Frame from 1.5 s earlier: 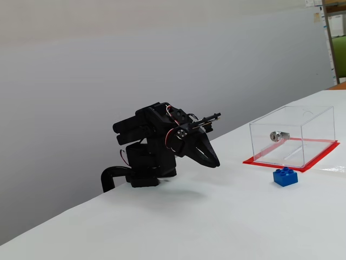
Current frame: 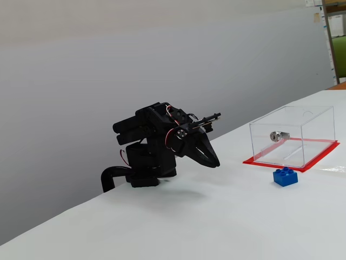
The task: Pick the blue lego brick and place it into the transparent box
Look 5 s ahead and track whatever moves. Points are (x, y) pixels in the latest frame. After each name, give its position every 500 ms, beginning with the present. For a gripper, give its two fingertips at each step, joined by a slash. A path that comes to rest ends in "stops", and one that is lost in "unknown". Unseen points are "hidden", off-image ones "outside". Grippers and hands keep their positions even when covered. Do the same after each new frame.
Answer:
black gripper: (218, 165)/(215, 166) (218, 165)/(215, 166) (218, 165)/(215, 166) (218, 165)/(215, 166) (218, 165)/(215, 166) (218, 165)/(215, 166) (220, 164)/(216, 165) (222, 163)/(219, 164) (224, 161)/(221, 163) (226, 160)/(222, 161) (228, 151)/(224, 152)

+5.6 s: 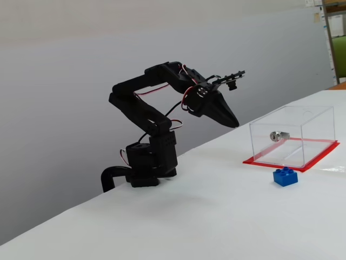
black gripper: (238, 126)/(234, 127) (251, 123)/(248, 124) (254, 146)/(252, 145) (270, 154)/(264, 152) (278, 162)/(271, 159) (286, 169)/(277, 164) (292, 168)/(282, 164) (293, 168)/(282, 164) (293, 172)/(281, 167) (290, 182)/(279, 175) (288, 184)/(279, 177)

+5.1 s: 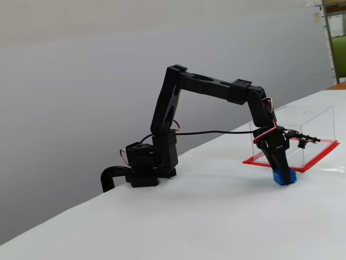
blue lego brick: (284, 176) (288, 174) (291, 132) (294, 96) (291, 81) (285, 83) (289, 86) (289, 86) (302, 120) (309, 144) (309, 147)
black gripper: (288, 184)/(279, 177) (292, 183)/(283, 175) (296, 138)/(286, 135) (299, 99)/(288, 100) (298, 82)/(286, 86) (293, 84)/(279, 88) (297, 88)/(283, 90) (297, 88)/(283, 90) (300, 86)/(285, 91) (295, 82)/(284, 87) (286, 78)/(281, 81)

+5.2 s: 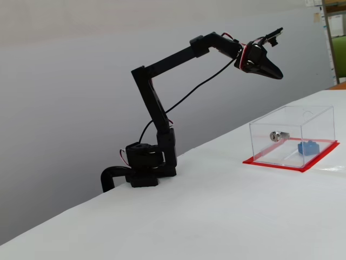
black gripper: (282, 76)/(280, 78) (253, 82)/(251, 83) (230, 99)/(227, 99) (221, 134)/(217, 135) (219, 164)/(216, 165) stops

